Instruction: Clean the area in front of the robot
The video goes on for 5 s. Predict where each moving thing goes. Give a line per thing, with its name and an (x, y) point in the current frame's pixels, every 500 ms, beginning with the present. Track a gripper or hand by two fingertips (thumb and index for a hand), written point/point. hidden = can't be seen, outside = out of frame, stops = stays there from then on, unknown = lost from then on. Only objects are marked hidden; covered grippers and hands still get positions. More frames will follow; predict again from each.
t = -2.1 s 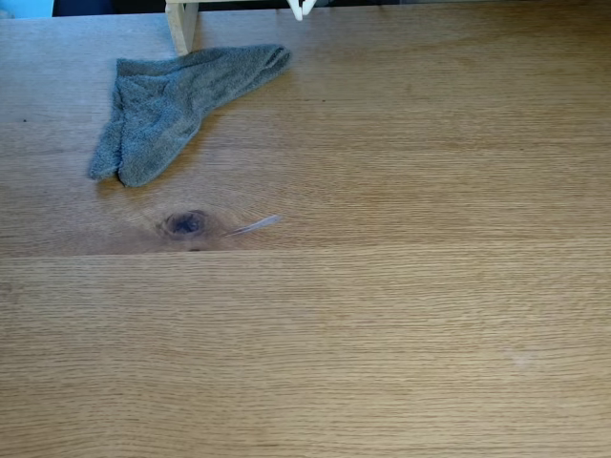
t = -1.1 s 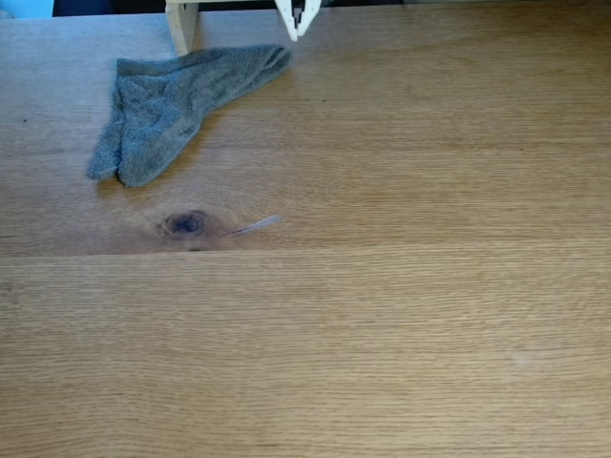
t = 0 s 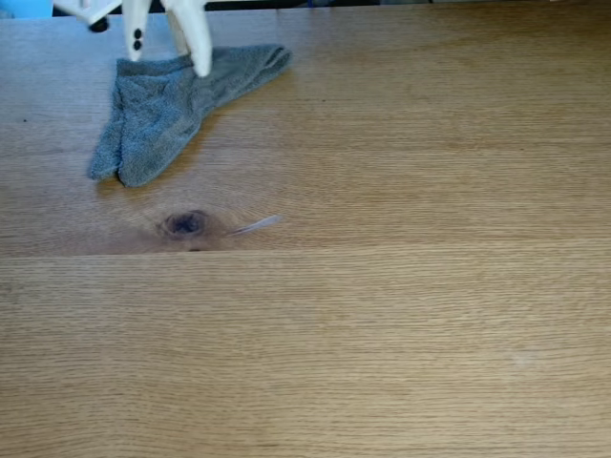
gray cloth: (173, 102) (161, 106) (149, 110) (154, 113) (171, 115) (338, 162) (326, 189) (291, 234) (188, 268) (321, 199) (322, 224)
white robot gripper: (134, 61)/(202, 76) (142, 80)/(190, 91) (150, 99)/(177, 105) (153, 90)/(174, 94) (153, 61)/(177, 66) (308, 119)/(338, 107) (309, 155)/(336, 145) (272, 218)/(300, 213) (176, 244)/(199, 247) (320, 178)/(342, 177) (320, 213)/(347, 208)
human hand: outside outside (531, 32)/(511, 41) outside outside outside outside (609, 148)/(609, 181) (609, 91)/(609, 124) outside (609, 157)/(609, 191)

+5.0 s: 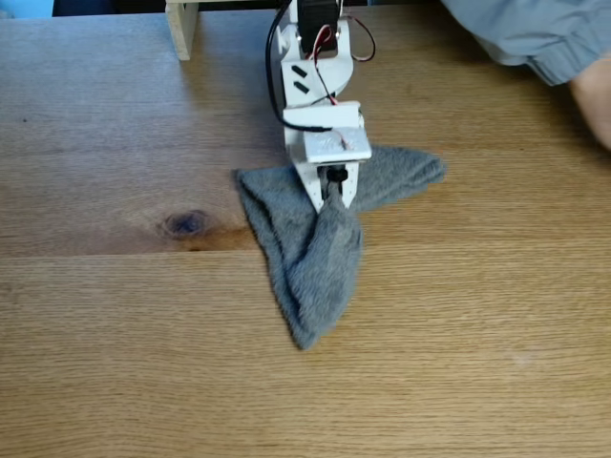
gray cloth: (322, 224) (176, 267) (260, 230) (298, 188) (148, 129) (116, 113) (122, 114) stops
white robot gripper: (320, 213)/(347, 208) (173, 244)/(197, 258) (256, 208)/(280, 213) (289, 166)/(313, 164) (124, 99)/(147, 99) (98, 86)/(136, 95) (175, 87)/(208, 93) (292, 85)/(299, 79) (286, 49)/(292, 42) (277, 5)/(283, 0) (298, 26)/(304, 20)
human hand: (609, 157)/(609, 191) (601, 113)/(590, 141) outside outside outside outside outside outside outside outside outside

